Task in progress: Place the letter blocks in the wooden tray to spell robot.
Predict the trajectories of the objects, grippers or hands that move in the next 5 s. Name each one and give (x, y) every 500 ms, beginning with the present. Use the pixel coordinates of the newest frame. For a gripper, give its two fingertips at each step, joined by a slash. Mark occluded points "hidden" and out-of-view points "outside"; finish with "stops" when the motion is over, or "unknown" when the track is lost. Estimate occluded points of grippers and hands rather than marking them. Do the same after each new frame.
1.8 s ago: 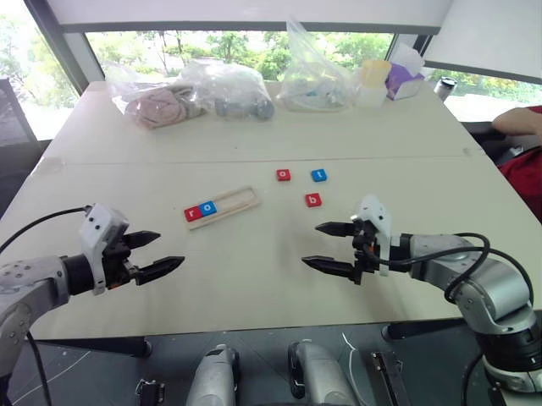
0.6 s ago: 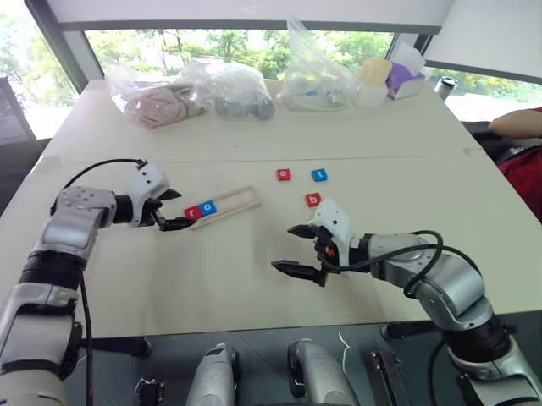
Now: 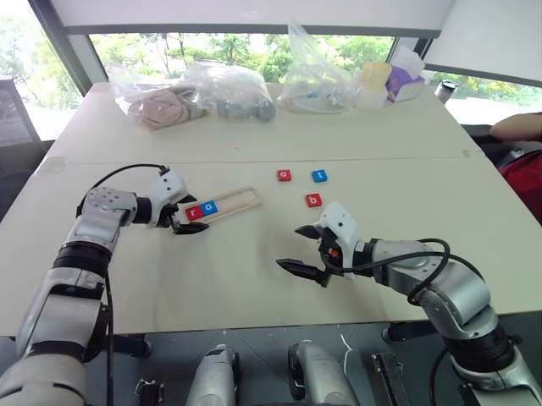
wooden tray: (224, 209) (229, 215) (246, 236) (241, 237) stops
red letter r block: (194, 213) (200, 218) (215, 231) (210, 233) stops
blue letter o block: (209, 208) (215, 215) (231, 232) (227, 233) stops
red letter b block: (313, 200) (315, 200) (313, 200) (308, 200) (307, 200) (309, 200) (322, 224) (329, 242) (331, 247) stops
left gripper: (198, 200)/(210, 226) (206, 207)/(213, 232) (226, 220)/(222, 249) (198, 219)/(194, 251) (188, 196)/(193, 228) (185, 194)/(196, 224) (204, 200)/(212, 233) (216, 206)/(221, 239) (216, 223)/(215, 262) (221, 256)/(212, 301) (217, 249)/(212, 292)
right gripper: (294, 230)/(275, 261) (306, 223)/(286, 251) (313, 226)/(290, 252) (305, 196)/(281, 215) (313, 187)/(293, 199) (315, 192)/(300, 200) (327, 219)/(313, 223) (333, 230)/(312, 235) (344, 215)/(320, 233) (335, 222)/(326, 255) (330, 234)/(327, 258)

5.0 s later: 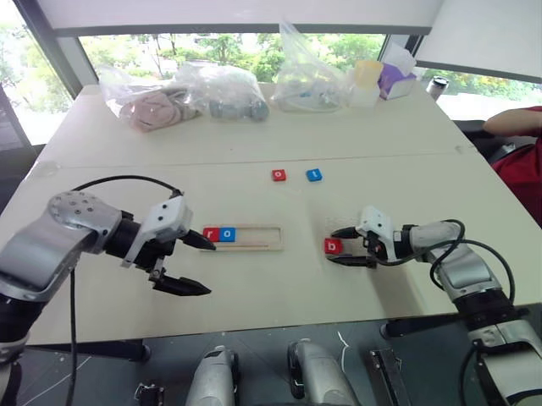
red letter b block: (333, 246) (285, 210) (264, 223) (246, 234) (246, 234) (246, 233) (242, 234) (237, 236) (239, 236) stops
red letter o block: (279, 175) (274, 174) (279, 174) (282, 174) (281, 175) (280, 175) (277, 175) (274, 173) (274, 171) (302, 207) (323, 236)
left gripper: (217, 249)/(212, 292) (185, 228)/(188, 266) (171, 232)/(178, 268) (163, 233)/(171, 269) (169, 213)/(181, 247) (176, 193)/(191, 224) (174, 181)/(193, 209) (174, 186)/(194, 214) (179, 193)/(196, 220) (195, 204)/(206, 237) (207, 214)/(212, 250)
right gripper: (330, 234)/(327, 258) (288, 202)/(283, 220) (265, 214)/(261, 232) (246, 223)/(243, 242) (267, 186)/(253, 203) (287, 148)/(263, 165) (286, 166)/(266, 179) (282, 168)/(269, 177) (280, 168)/(270, 177) (307, 202)/(297, 214) (330, 222)/(315, 236)

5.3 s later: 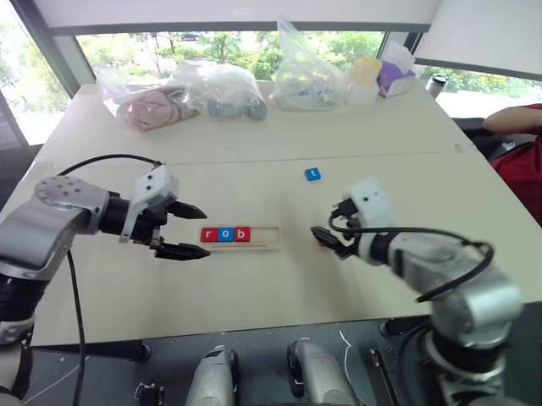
red letter o block: (324, 239) (326, 239) (321, 234) (292, 217) (270, 226) (265, 230) (262, 233) (262, 233) (261, 233) (257, 233) (255, 233)
left gripper: (207, 217)/(211, 253) (207, 230)/(208, 270) (203, 243)/(205, 286) (185, 234)/(190, 273) (173, 226)/(180, 262) (175, 227)/(182, 262) (176, 227)/(185, 261) (179, 222)/(187, 256) (182, 218)/(191, 253) (182, 217)/(191, 251) (180, 206)/(190, 239)
right gripper: (334, 211)/(311, 228) (328, 206)/(319, 235) (314, 222)/(317, 249) (291, 209)/(288, 227) (269, 217)/(266, 235) (265, 215)/(259, 243) (267, 208)/(258, 244) (287, 189)/(278, 224) (281, 194)/(273, 231) (279, 195)/(270, 231) (303, 170)/(290, 200)

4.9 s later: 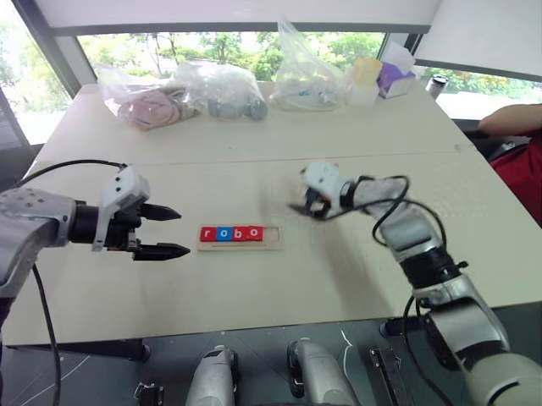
blue letter t block: hidden (311, 173) (310, 173) (318, 211) (321, 232) (320, 234) (320, 237) (304, 226) (283, 212) (269, 233) (275, 233)
left gripper: (182, 217)/(191, 250) (172, 163)/(189, 194) (176, 180)/(191, 209) (204, 189)/(215, 220) (211, 196)/(218, 228) (213, 210)/(218, 245) (216, 223)/(218, 262) (203, 220)/(208, 258) (191, 215)/(196, 251) (191, 221)/(198, 256) (194, 221)/(202, 257)
right gripper: (300, 172)/(288, 206) (315, 162)/(299, 180) (313, 167)/(303, 178) (325, 207)/(311, 215) (328, 223)/(315, 236) (328, 218)/(316, 239) (329, 212)/(318, 242) (309, 209)/(302, 234) (287, 203)/(282, 222) (274, 224)/(271, 243) (279, 223)/(276, 242)

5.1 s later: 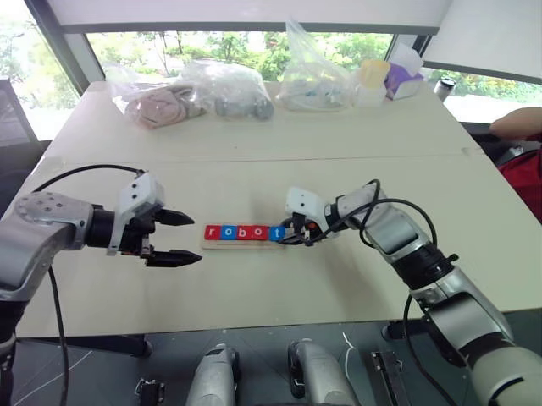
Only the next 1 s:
right gripper: (280, 223)/(277, 242) (278, 218)/(274, 245) (276, 213)/(270, 249)

